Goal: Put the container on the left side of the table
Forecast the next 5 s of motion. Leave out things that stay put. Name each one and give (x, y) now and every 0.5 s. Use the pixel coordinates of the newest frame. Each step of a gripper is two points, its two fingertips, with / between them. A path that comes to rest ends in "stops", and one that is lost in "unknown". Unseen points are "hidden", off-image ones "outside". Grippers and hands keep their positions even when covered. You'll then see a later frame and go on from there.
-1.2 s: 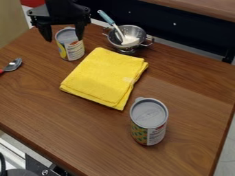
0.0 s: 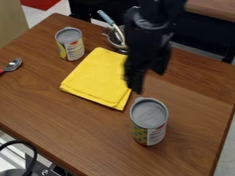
can with green and orange label: (149, 122) (149, 122) (149, 122) (147, 121) (137, 122) (116, 124) (98, 122) (82, 114) (67, 107) (51, 94) (38, 85)
black robot gripper: (138, 93)/(161, 75) (154, 104)/(170, 85) (169, 114)/(179, 95) (170, 125)/(178, 106) (154, 134)/(164, 115) (130, 140)/(139, 120) (110, 139)/(119, 117) (92, 131)/(105, 109) (74, 122)/(92, 101) (55, 108)/(73, 88) (38, 92)/(57, 73)

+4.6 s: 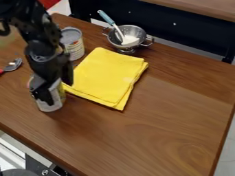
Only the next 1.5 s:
can with green and orange label: (47, 91) (38, 84) stops
black robot gripper: (51, 105)/(70, 86) (39, 90)/(58, 71) (44, 76)/(68, 61) (49, 63)/(77, 52)

